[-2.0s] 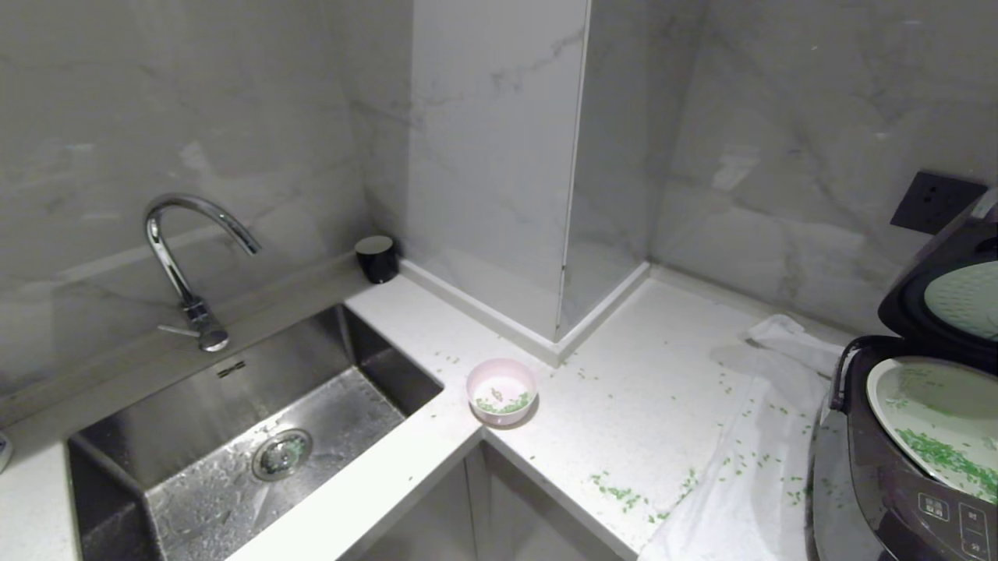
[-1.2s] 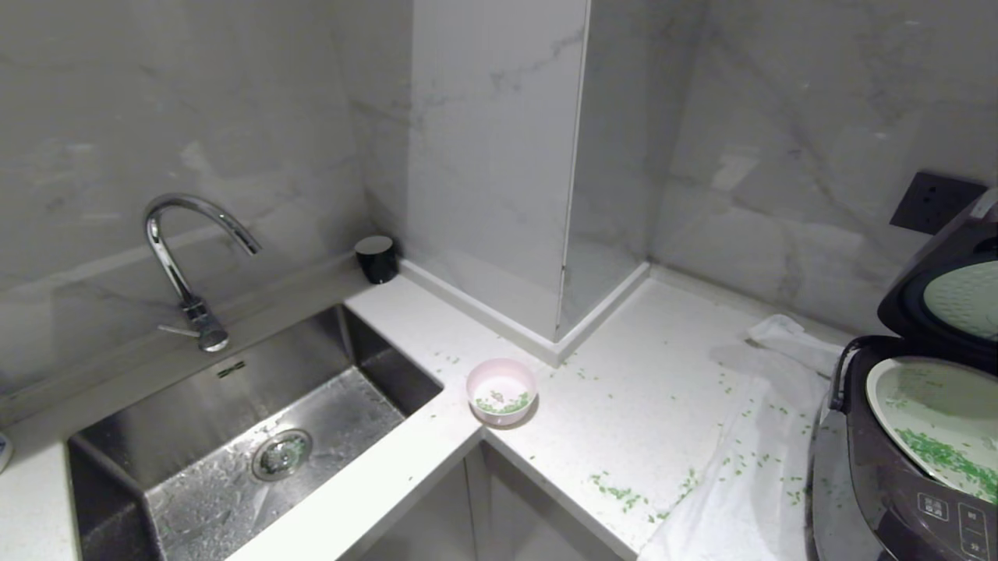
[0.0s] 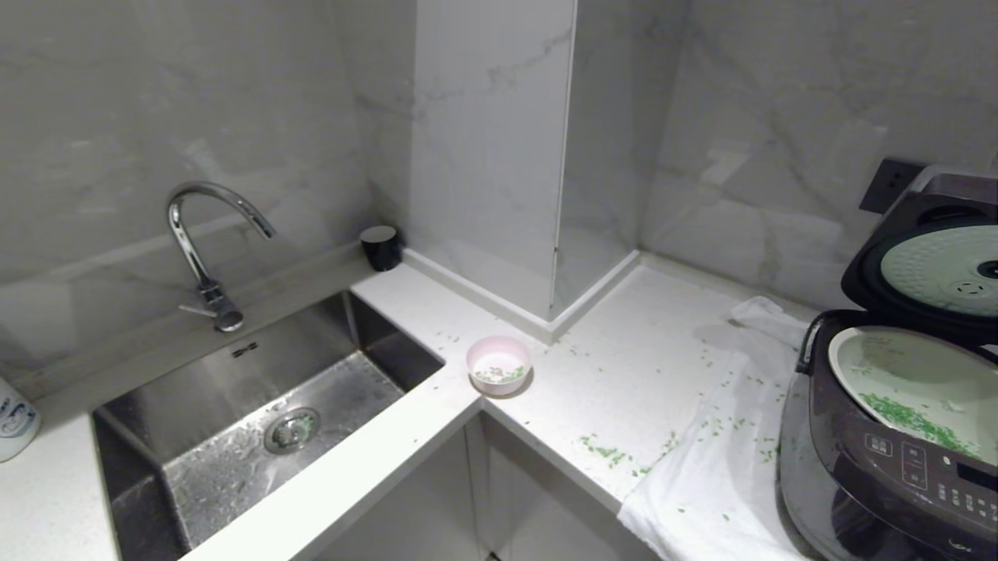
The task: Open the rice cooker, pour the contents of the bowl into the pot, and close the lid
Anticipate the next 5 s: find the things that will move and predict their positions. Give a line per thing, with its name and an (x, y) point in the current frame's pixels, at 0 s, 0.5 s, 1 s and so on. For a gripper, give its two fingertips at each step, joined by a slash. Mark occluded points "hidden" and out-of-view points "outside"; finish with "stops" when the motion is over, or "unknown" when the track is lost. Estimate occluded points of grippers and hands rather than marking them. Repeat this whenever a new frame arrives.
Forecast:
pink bowl: (499, 365) (403, 381) (296, 404) (134, 468) (104, 501) (77, 534) stops
rice cooker lid: (956, 257) (831, 232) (694, 207) (522, 203) (514, 215) (516, 231) stops
robot's left gripper: outside outside outside outside outside outside outside outside (34, 510)/(38, 508) (20, 557)/(24, 555) outside

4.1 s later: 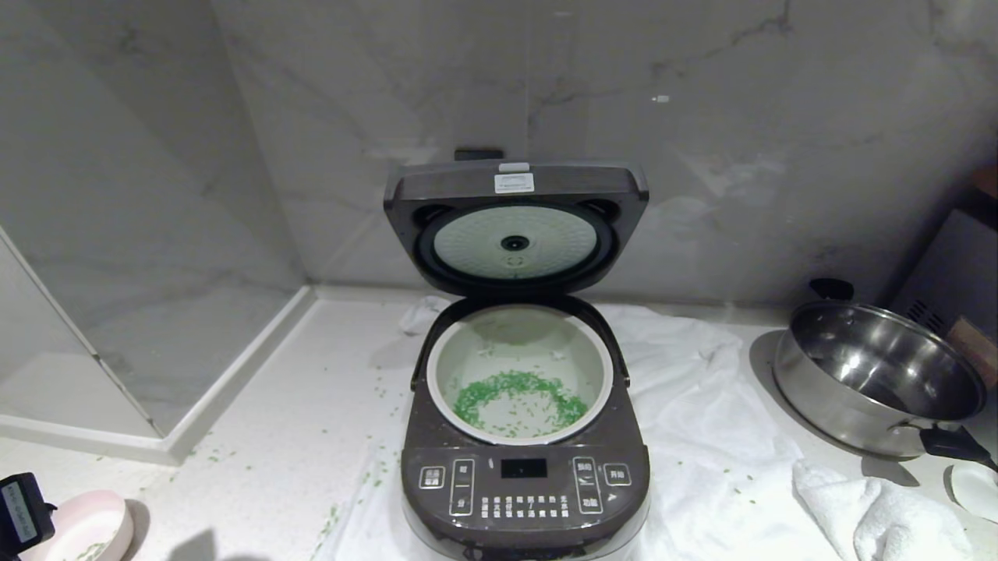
pink bowl: (75, 536) (75, 536) (75, 536) (75, 536) (75, 536) (75, 536) (75, 536) (75, 536) (75, 536) (81, 536) (116, 525)
robot's left gripper: (32, 516)/(37, 514) outside outside outside outside/(43, 547) outside/(54, 554) outside/(69, 556) outside outside outside outside/(79, 558)

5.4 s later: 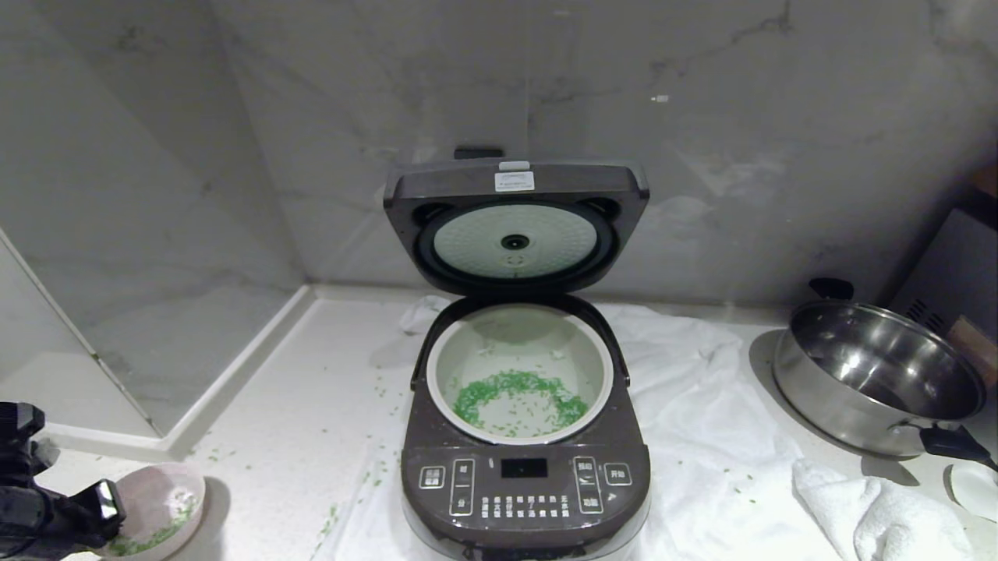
pink bowl: (150, 513) (201, 501) (246, 485) (263, 467) (283, 432) (295, 403) (306, 393) (308, 387) (314, 373) (321, 363) (360, 341)
rice cooker lid: (516, 232) (516, 232) (516, 232) (516, 232) (516, 232) (516, 232) (516, 232) (516, 231) (515, 220) (515, 207) (514, 201)
robot's left gripper: (111, 540)/(115, 537) (168, 522)/(172, 520) (214, 505)/(218, 503) (232, 487)/(235, 484) (249, 451)/(252, 449) (266, 420)/(270, 418) (271, 412)/(274, 410) (273, 405)/(276, 403) (279, 391)/(283, 389) (286, 382)/(290, 380) (321, 358)/(324, 356)
robot's right gripper: outside outside outside outside (906, 344)/(907, 345) (758, 240)/(759, 241) (683, 244)/(683, 245) (643, 227)/(644, 228) (624, 207)/(625, 208) (616, 184)/(617, 185) (616, 175)/(616, 176)

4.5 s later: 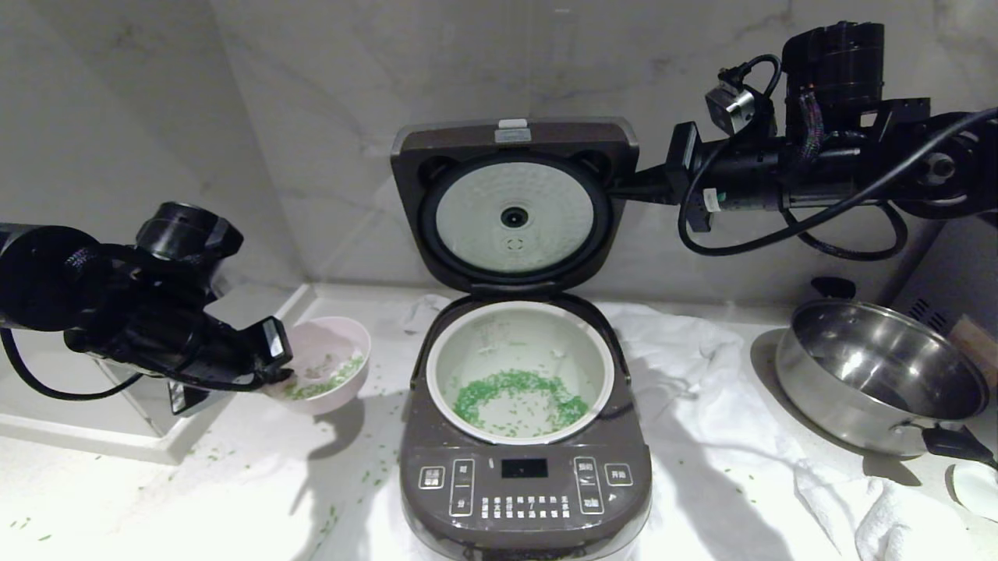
pink bowl: (318, 365) (357, 343) (396, 321) (427, 322) (459, 323) (489, 323) (499, 307) (510, 289) (516, 283) (515, 291) (520, 278)
robot's left gripper: (284, 383)/(288, 381) (318, 360)/(322, 358) (363, 338)/(366, 336) (413, 335)/(417, 333) (447, 342)/(450, 341) (452, 327)/(455, 326) (465, 309)/(468, 308) (480, 289)/(483, 288) (481, 258)/(485, 258) (476, 271)/(480, 272) (474, 253)/(477, 254)

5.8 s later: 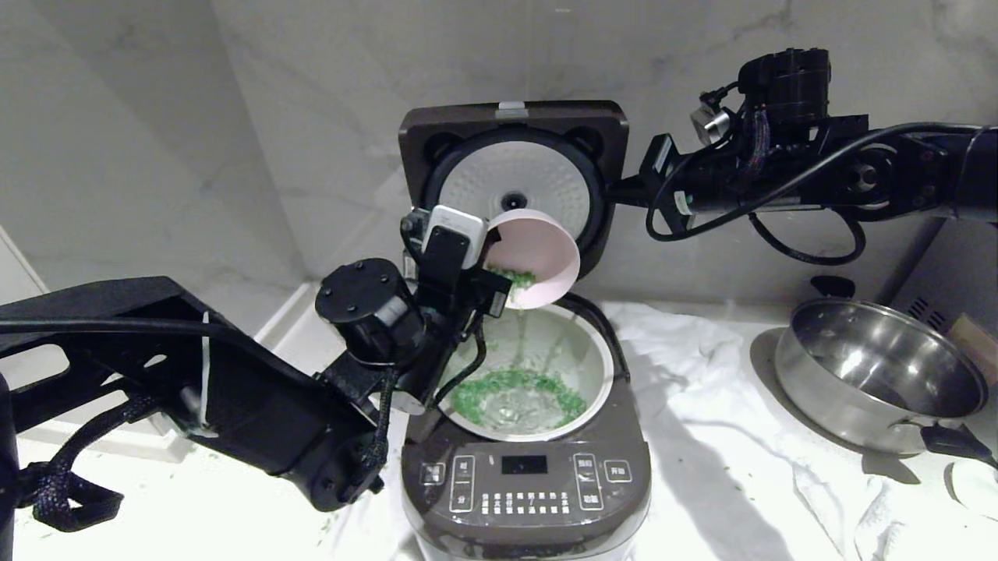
pink bowl: (527, 259) (514, 264) (474, 278) (421, 298) (352, 330) (288, 380) (247, 414) (235, 422) (237, 441) (233, 471) (224, 511)
robot's left gripper: (484, 227)/(488, 228) (477, 236)/(481, 238) (434, 252)/(437, 253) (382, 280)/(386, 280) (323, 334)/(326, 333) (249, 384)/(253, 383) (194, 419)/(199, 418) (197, 427)/(202, 425) (197, 445)/(201, 443) (194, 482)/(199, 480) (188, 520)/(193, 519)
robot's right gripper: (610, 189)/(611, 190) (611, 183)/(612, 184) (616, 179)/(617, 181) (642, 181)/(642, 182) (710, 219)/(711, 221) (817, 268)/(818, 269) outside (835, 157)/(836, 158) outside outside outside

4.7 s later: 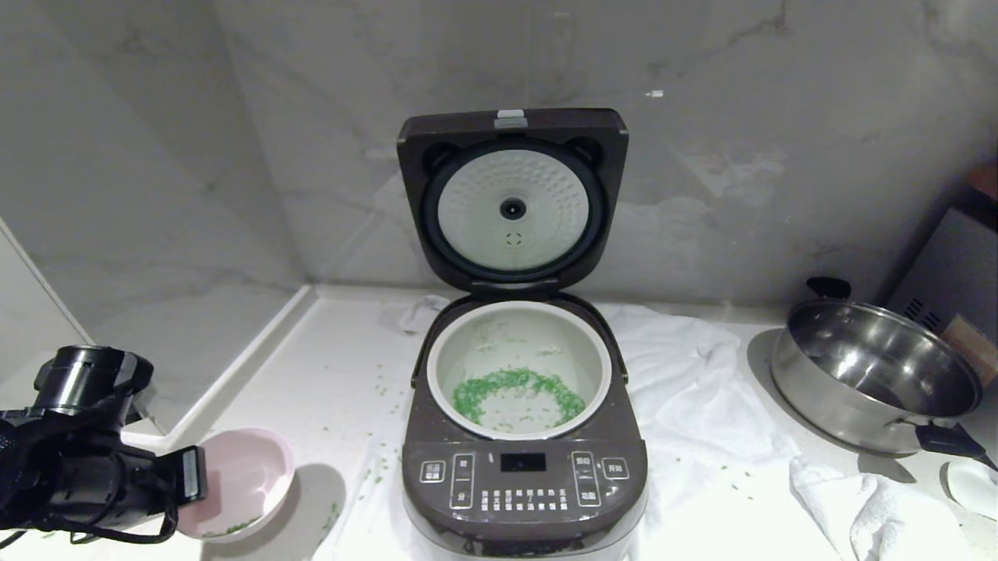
pink bowl: (231, 485) (218, 534) (168, 539) (116, 525) (94, 518) (90, 520) (89, 520) (89, 520) hidden (89, 520) (89, 520)
robot's left gripper: (192, 494)/(196, 492) (171, 557)/(175, 555) outside outside (47, 557)/(53, 553) outside/(78, 533) (32, 523)/(118, 472) (58, 556)/(163, 518) (164, 527)/(240, 526) (176, 388)/(248, 399) (10, 322)/(104, 346)

